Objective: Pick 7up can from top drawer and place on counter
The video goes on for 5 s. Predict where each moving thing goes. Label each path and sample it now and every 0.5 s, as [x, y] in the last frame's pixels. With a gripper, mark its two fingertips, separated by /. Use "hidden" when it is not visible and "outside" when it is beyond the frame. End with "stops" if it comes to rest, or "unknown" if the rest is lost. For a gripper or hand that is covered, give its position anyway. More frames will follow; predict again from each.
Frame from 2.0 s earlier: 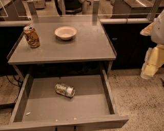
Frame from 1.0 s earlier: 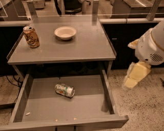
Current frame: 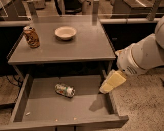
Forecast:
robot gripper with yellow fingers: [102, 91]/[116, 53] [94, 94]/[109, 57] [81, 98]/[97, 63] [76, 99]/[92, 67] [73, 100]/[89, 68] [68, 102]/[83, 72] [63, 104]/[78, 76] [61, 104]/[75, 78] [58, 106]/[71, 80] [59, 102]/[68, 83] [60, 98]/[66, 86]

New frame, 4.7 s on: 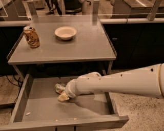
7up can: [64, 90] [63, 92] [62, 93] [63, 93] [65, 89] [70, 80] [74, 71] [78, 64] [79, 59] [79, 53] [79, 46]
robot gripper with yellow fingers: [59, 99]/[67, 84] [60, 97]/[65, 86] [60, 97]/[65, 88] [61, 97]/[66, 87] [64, 94]/[69, 84] [68, 85]/[74, 74] [73, 76]/[79, 64] [76, 68]/[82, 56] [77, 63]/[83, 51] [77, 57]/[82, 46] [77, 51]/[82, 40]

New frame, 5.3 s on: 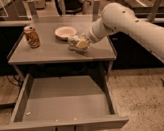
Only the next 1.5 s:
robot gripper with yellow fingers: [77, 46]/[81, 37] [80, 47]/[84, 37] stops

